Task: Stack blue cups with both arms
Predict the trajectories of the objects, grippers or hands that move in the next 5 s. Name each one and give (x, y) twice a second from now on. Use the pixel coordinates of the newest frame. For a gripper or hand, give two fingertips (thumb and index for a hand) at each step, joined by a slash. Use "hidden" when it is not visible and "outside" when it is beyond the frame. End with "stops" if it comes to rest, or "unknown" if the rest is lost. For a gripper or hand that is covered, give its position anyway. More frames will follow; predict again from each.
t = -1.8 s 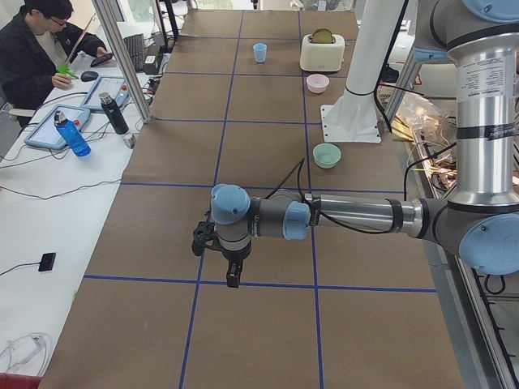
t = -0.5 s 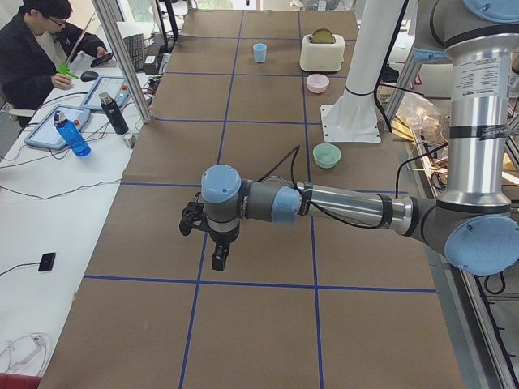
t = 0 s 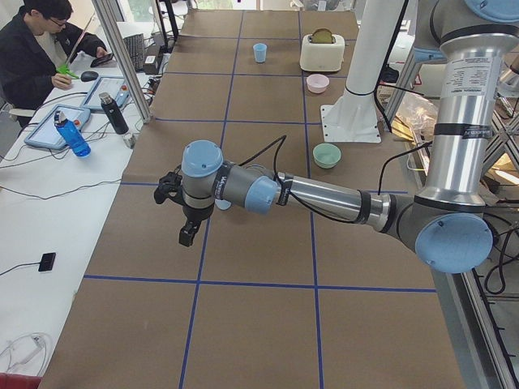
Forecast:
light blue cup: (223, 197) (223, 197) (223, 197) (223, 197) (223, 197) (223, 189) (229, 168) (241, 139) (251, 111) (254, 113) (257, 114)
robot's left gripper: (190, 243)/(204, 219) (189, 230)/(205, 209) (211, 215)/(219, 194) (216, 207)/(221, 187) (217, 208)/(222, 193) (220, 199)/(221, 197) (218, 172)/(218, 171) (231, 131)/(231, 130) (250, 116)/(251, 116) (256, 117)/(256, 116) (257, 119)/(257, 117)
robot's right gripper: (240, 6)/outside (237, 9)/(233, 1) (236, 16)/(233, 8) stops

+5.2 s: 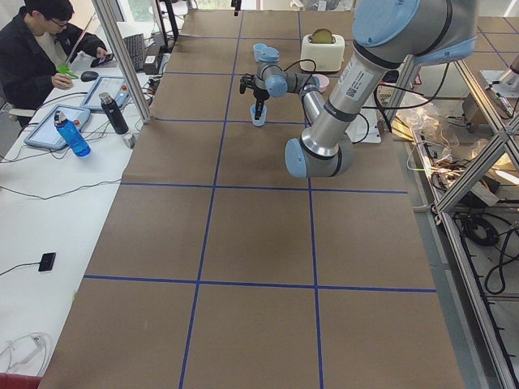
light blue cup: (259, 53) (259, 53) (259, 53) (259, 53) (259, 53) (259, 53) (259, 53) (259, 53) (257, 61) (256, 75) (255, 89)
robot's left gripper: (257, 120)/(258, 115) (243, 119)/(246, 106) (207, 150)/(217, 135) (186, 217)/(201, 196) (204, 269)/(217, 243) (209, 276)/(222, 250) (210, 277)/(223, 250) (210, 277)/(223, 250) (217, 282)/(229, 254) (226, 287)/(237, 259) (226, 287)/(237, 259)
robot's right gripper: (237, 20)/(233, 11) (234, 20)/(231, 11) (237, 23)/(232, 15) (245, 30)/(240, 23) (255, 38)/(250, 32) (259, 47)/(253, 40) (260, 51)/(255, 46) (258, 51)/(258, 50) (250, 50)/(250, 50) (239, 60)/(239, 60) (249, 82)/(249, 81)

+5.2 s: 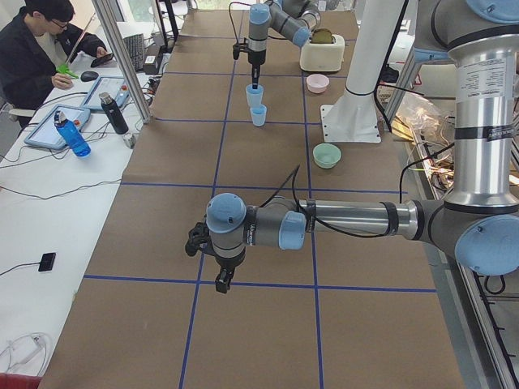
light blue cup: (255, 96) (257, 102) (259, 109) stops
robot's left gripper: (226, 287)/(237, 259) (226, 286)/(237, 259) (227, 287)/(237, 259) (228, 288)/(238, 260) (233, 293)/(243, 265) (243, 300)/(252, 271) stops
robot's right gripper: (256, 91)/(256, 91) (261, 100)/(261, 100) (263, 105)/(263, 103) (258, 105)/(259, 95) (234, 80)/(233, 69) (219, 42)/(216, 33) (235, 23)/(233, 15) (253, 20)/(252, 12) (256, 18)/(256, 10) stops

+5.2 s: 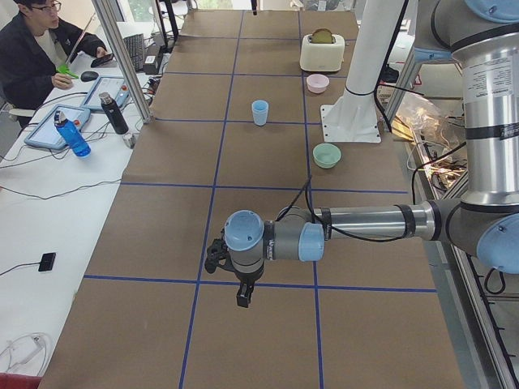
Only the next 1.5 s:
hand on the left: (69, 77)/(71, 81) (68, 73)/(69, 78) (67, 69)/(67, 75) (66, 66)/(64, 72)

